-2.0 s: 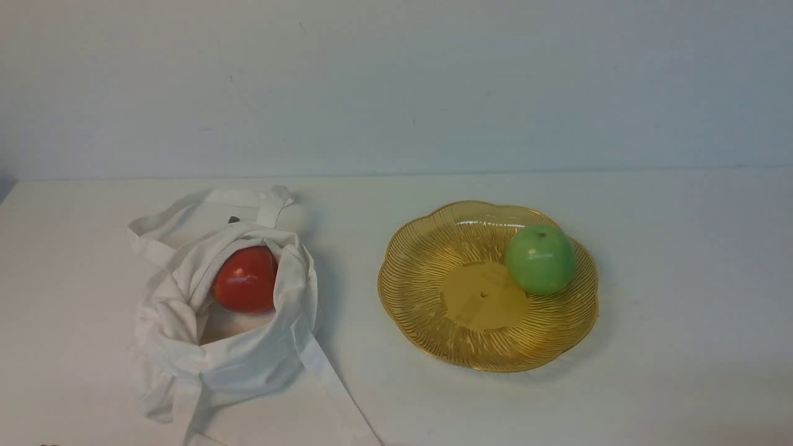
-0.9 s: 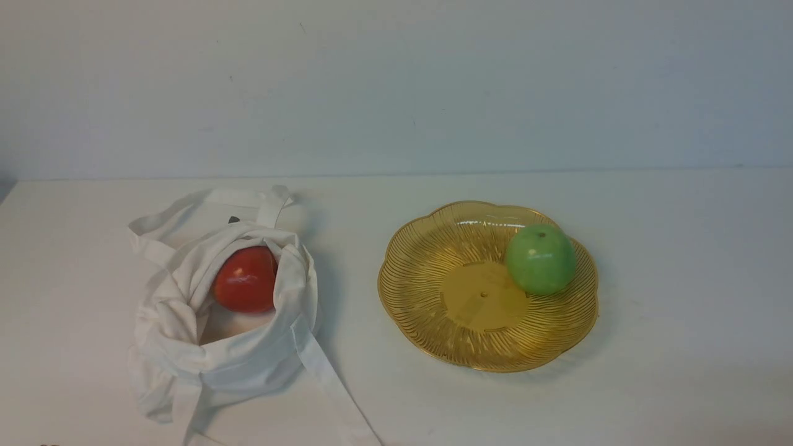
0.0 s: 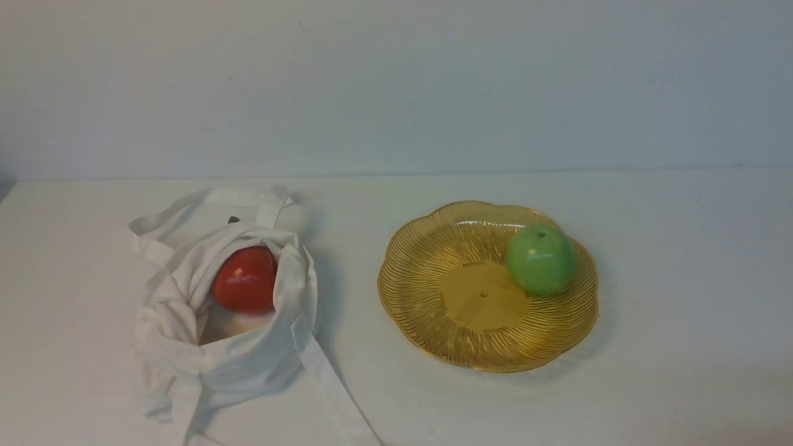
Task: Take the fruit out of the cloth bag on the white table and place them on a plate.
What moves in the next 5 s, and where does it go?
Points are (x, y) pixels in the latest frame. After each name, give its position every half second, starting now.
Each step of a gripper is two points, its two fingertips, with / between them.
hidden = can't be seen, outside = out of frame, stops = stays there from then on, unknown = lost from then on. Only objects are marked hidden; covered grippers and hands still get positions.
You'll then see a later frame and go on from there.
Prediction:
red apple: (247, 279) (247, 279) (247, 279) (247, 279) (244, 279) (232, 277) (223, 273) (216, 270) (217, 266) (215, 256) (245, 224)
white cloth bag: (226, 311) (226, 311) (226, 311) (226, 311) (224, 312) (218, 308) (209, 303) (203, 300) stops
robot's left gripper: outside (133, 329)/(133, 329) (237, 307)/(237, 307) (234, 266)/(264, 263) (221, 287)/(281, 281) (199, 287)/(261, 285) (181, 272)/(244, 265) (185, 273)/(246, 266) (192, 277)/(243, 270) (169, 277)/(225, 270) (208, 238)/(266, 233)

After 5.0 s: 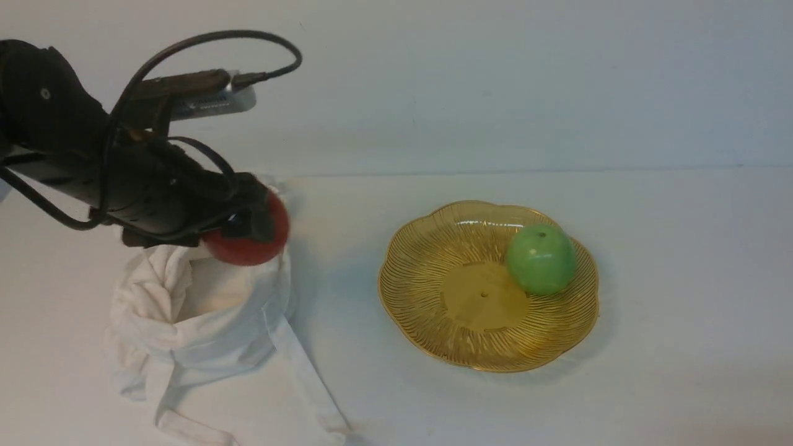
red apple: (245, 224) (446, 242) (454, 274) (487, 303) (522, 316) stops
robot's left gripper: (208, 238)/(266, 233) (410, 253)/(462, 255) (421, 282)/(471, 286) (425, 265)/(478, 276) (376, 136)/(376, 136) (220, 143)/(220, 143) outside outside outside stops

